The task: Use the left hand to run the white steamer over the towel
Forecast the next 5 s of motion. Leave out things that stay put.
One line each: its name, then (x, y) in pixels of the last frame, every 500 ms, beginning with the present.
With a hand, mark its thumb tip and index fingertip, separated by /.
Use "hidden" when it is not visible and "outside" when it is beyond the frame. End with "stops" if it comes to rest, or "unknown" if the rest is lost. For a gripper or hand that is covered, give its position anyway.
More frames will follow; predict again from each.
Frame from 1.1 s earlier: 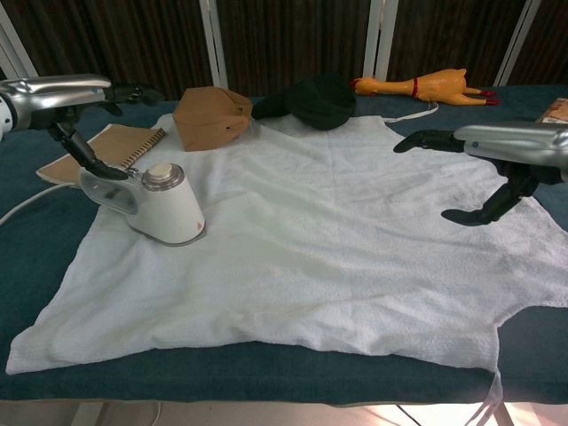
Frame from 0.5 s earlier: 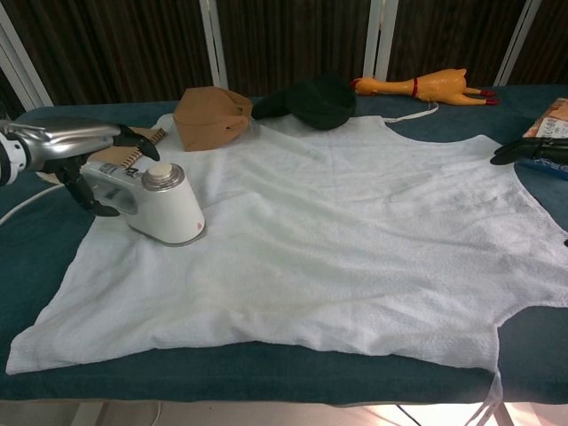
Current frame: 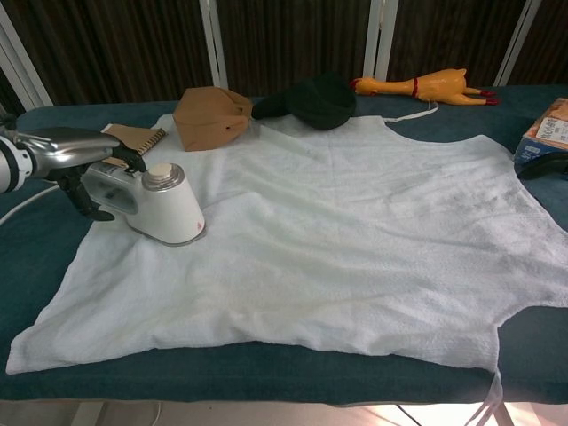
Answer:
white handheld steamer: (149, 202) (149, 202) (151, 203) (144, 209) (138, 215) (151, 218) (176, 220) (189, 215) (182, 191) (184, 164) (191, 185)
left robot hand: (114, 218)/(144, 170) (116, 223)/(144, 171) (125, 221)/(149, 172) (123, 221)/(140, 180) (126, 222)/(136, 186) (137, 223)/(148, 189) (157, 222)/(172, 190) (163, 218)/(183, 186) (152, 202)/(171, 163) (155, 180)/(165, 137) (172, 197)/(176, 160)
right robot hand: (566, 253)/(518, 176) (566, 253)/(524, 176) (566, 253)/(532, 174) (566, 254)/(537, 175) (566, 255)/(541, 176) (566, 255)/(543, 177) (566, 256)/(549, 178) (566, 257)/(558, 179) (566, 257)/(561, 178) (566, 258)/(555, 179) (566, 259)/(552, 181)

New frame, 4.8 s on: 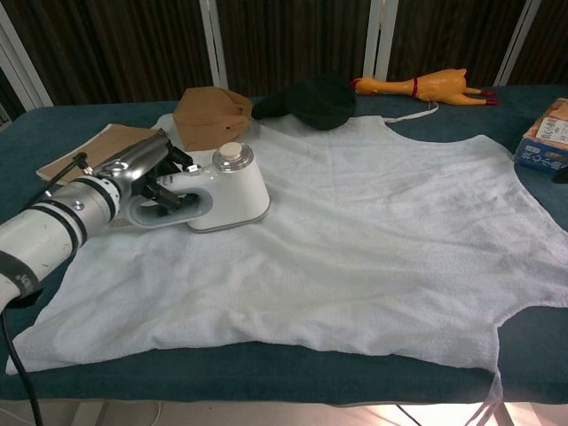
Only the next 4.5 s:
white handheld steamer: (207, 192) (168, 176) (144, 170) (173, 201) (190, 227) (166, 211) (115, 183) (95, 201) stops
left robot hand: (185, 205)/(192, 167) (154, 185)/(152, 151) (130, 178)/(125, 146) (156, 208)/(157, 173) (171, 235)/(179, 197) (147, 220)/(155, 180) (99, 193)/(105, 154) (78, 214)/(86, 173) (87, 220)/(99, 140) outside
right robot hand: (566, 258)/(552, 180) (566, 260)/(552, 182) (566, 260)/(552, 182) (566, 261)/(549, 184) (566, 263)/(547, 186) (566, 265)/(545, 188) (566, 267)/(544, 189) (566, 268)/(542, 191) (566, 269)/(542, 192) outside

